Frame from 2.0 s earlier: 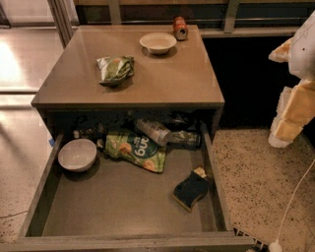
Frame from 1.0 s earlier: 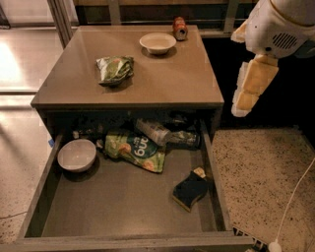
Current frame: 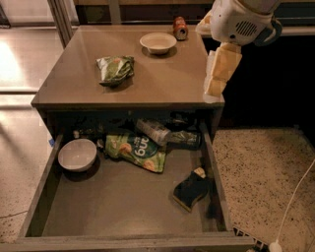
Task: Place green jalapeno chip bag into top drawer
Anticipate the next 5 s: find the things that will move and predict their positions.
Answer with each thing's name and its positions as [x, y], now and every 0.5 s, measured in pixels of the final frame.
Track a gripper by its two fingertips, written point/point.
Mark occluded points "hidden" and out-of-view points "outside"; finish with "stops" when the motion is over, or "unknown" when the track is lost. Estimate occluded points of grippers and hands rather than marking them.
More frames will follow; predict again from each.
robot gripper: [210, 101]/[196, 31] [190, 92]/[179, 29] [172, 84]/[162, 29] [160, 84]/[149, 34] [156, 83]/[146, 34] [137, 81]/[125, 36] [128, 80]/[115, 34] [124, 83]/[111, 38] [120, 86]/[109, 42] [118, 88]/[108, 45] [118, 88]/[110, 46]

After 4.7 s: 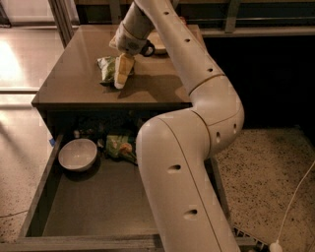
robot gripper: [119, 87]/[110, 45] [117, 88]/[111, 47] [115, 89]/[109, 48] [112, 91]/[105, 50] [109, 96]/[103, 56] [108, 96]/[102, 58] [107, 95]/[101, 62] [105, 94]/[100, 65] [104, 93]/[99, 67] [103, 92]/[99, 68] [102, 87]/[98, 68]

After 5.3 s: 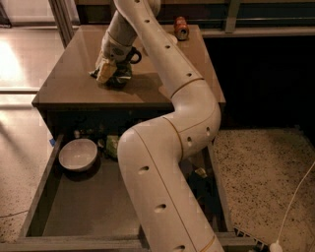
green jalapeno chip bag: [113, 72] [130, 56] [141, 47] [148, 41] [155, 36] [158, 29] [164, 18] [170, 12] [184, 1] stops
robot gripper: [100, 82]/[97, 67] [116, 62]/[113, 50] [125, 51]/[123, 39] [132, 44]/[130, 31] [138, 37]/[136, 24] [139, 30]/[138, 17] [144, 17]/[144, 3] [144, 14]/[145, 1] outside outside outside

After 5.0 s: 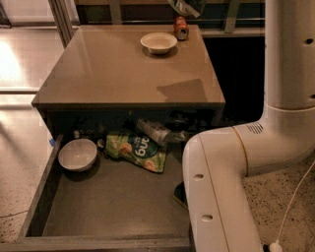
green jalapeno chip bag: [184, 2] [191, 6] [202, 9] [211, 12] [216, 17] [220, 28] [228, 47] [239, 65] [248, 76] [257, 84] [250, 84]
robot gripper: outside outside [173, 2]/[176, 0] [180, 5]/[183, 0] [184, 9]/[187, 0] [188, 20]/[191, 7] [194, 37]/[197, 22] [204, 54]/[207, 39] [213, 64]/[216, 49] [221, 71]/[225, 56] [214, 72]/[218, 57]

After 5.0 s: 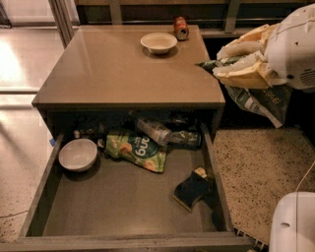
green jalapeno chip bag: [250, 84] [238, 86] [232, 89] [232, 94] [240, 102] [264, 133] [263, 150] [239, 148] [214, 145] [201, 139] [210, 125]
robot gripper: [214, 72]/[218, 57] [200, 76]/[204, 60] [193, 80]/[196, 64] [192, 85]/[195, 69] [197, 94]/[199, 76] [215, 127]/[216, 108] [214, 153]/[216, 129] [193, 153]/[194, 130] [172, 152]/[172, 131] [158, 147]/[158, 126] [159, 134]/[159, 110]

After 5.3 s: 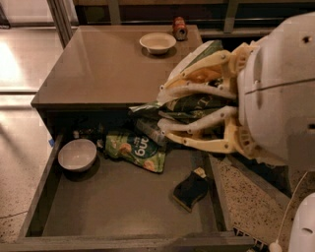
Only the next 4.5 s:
green jalapeno chip bag: [217, 116] [216, 116] [216, 116] [226, 87] [236, 57] [243, 38] [233, 44] [219, 54] [206, 58] [195, 58]
robot gripper: [160, 125]/[159, 99] [159, 124]/[158, 98] [159, 124]/[158, 98] [176, 87]/[177, 66] [194, 50]/[195, 33] [205, 26]/[207, 11] [195, 33]/[196, 19] [180, 45]/[180, 31] [168, 49]/[167, 36] [158, 50]/[156, 37]

